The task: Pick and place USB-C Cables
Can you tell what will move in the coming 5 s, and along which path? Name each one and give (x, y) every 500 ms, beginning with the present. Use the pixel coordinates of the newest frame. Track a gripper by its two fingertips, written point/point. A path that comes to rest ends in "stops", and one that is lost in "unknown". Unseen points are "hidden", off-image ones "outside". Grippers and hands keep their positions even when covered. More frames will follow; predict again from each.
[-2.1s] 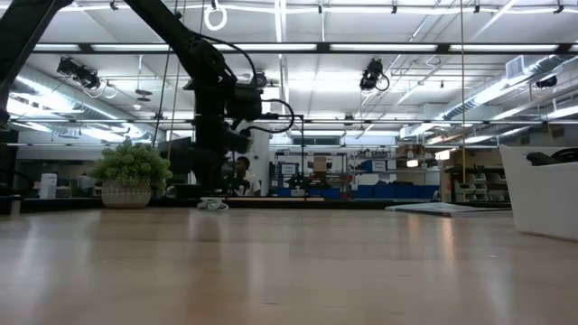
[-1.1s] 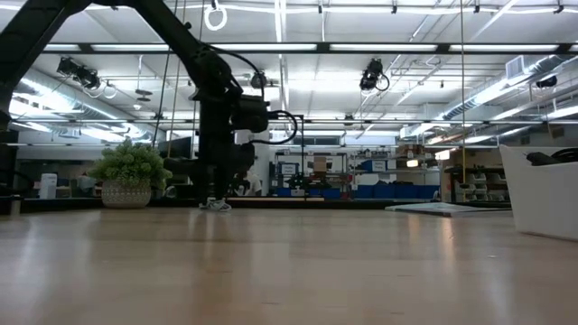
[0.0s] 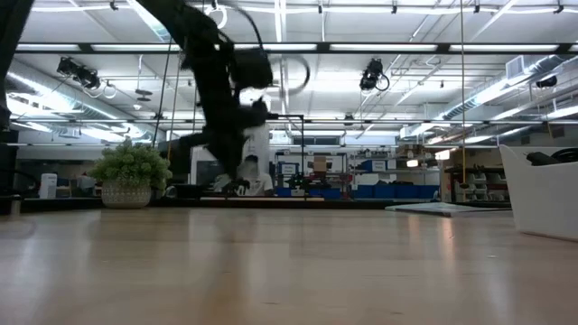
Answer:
coiled white USB-C cable: (232, 177) (312, 69) hidden hidden hidden hidden hidden hidden hidden hidden hidden
robot's left gripper: (235, 178)/(233, 179) (330, 40)/(330, 37) outside outside outside outside outside outside outside outside outside
robot's right gripper: outside outside/(435, 1) outside/(405, 1) outside outside outside outside (497, 18)/(498, 22) outside outside outside

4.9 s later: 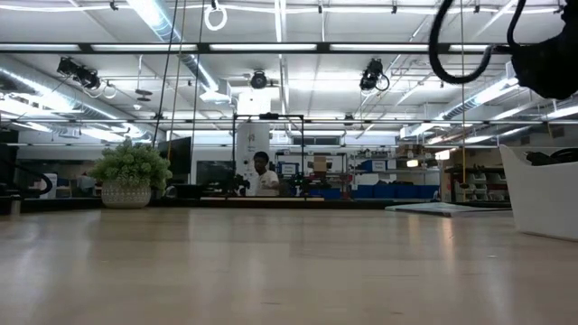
robot's left gripper: outside outside outside outside (242, 1)/outside (241, 2)/outside (242, 2)/outside (252, 13)/(236, 3) (248, 62)/(232, 50) (220, 88)/(208, 78) (177, 60)/(164, 49)
robot's right gripper: outside outside outside outside outside outside outside (523, 41)/(523, 60) (473, 87)/(474, 97) (458, 86)/(456, 99) (455, 32)/(448, 50)

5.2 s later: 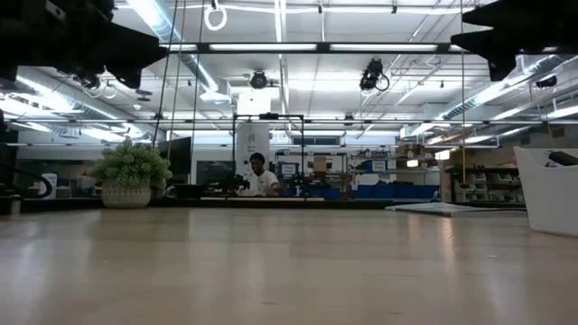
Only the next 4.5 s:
robot's left gripper: (168, 55)/(159, 46) (153, 52)/(150, 49) (158, 62)/(158, 62) (158, 75)/(158, 75) (156, 84)/(156, 84) stops
robot's right gripper: (459, 21)/(449, 40) (458, 42)/(449, 60) (452, 30)/(443, 46) (438, 60)/(437, 76) stops

